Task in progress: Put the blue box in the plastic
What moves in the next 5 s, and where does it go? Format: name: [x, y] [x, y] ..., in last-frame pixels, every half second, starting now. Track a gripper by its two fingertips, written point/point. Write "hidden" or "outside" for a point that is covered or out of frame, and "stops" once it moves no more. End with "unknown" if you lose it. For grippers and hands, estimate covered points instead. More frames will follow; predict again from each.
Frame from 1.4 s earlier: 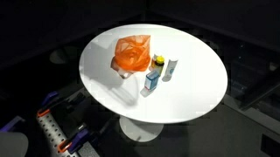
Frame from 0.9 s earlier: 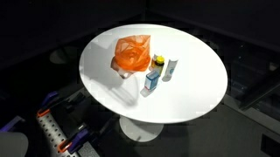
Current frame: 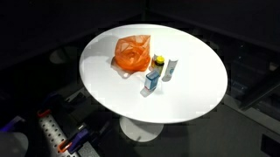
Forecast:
blue box: [152, 81] [152, 81] [152, 81] [152, 81] [152, 81] [152, 81] [152, 81] [152, 81] [152, 81] [151, 73] [151, 55]
gripper: outside outside [162, 19]/[141, 13] [166, 30]/[146, 23] [167, 38]/[147, 30] [165, 67]/[150, 55] [164, 79]/[151, 68] [163, 81]/[150, 71] [159, 82]/[152, 76] [156, 73]/[150, 69] [158, 50]/[151, 47]

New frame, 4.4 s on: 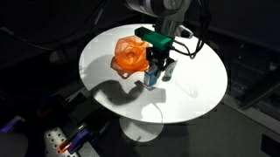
blue box: [151, 77] [151, 57] [152, 49] [151, 42] [146, 41] [142, 42] [141, 45] [140, 49] [140, 51] stops
gripper: [157, 77]/[150, 72] [157, 55]/[150, 51] [159, 41]/[152, 38] [158, 42]/[151, 39] [151, 38]/[144, 36] [146, 40]/[139, 39] [144, 45]/[137, 43] [143, 50]/[137, 48] [144, 52]/[137, 49] [147, 49]/[134, 45] [150, 41]/[135, 36]

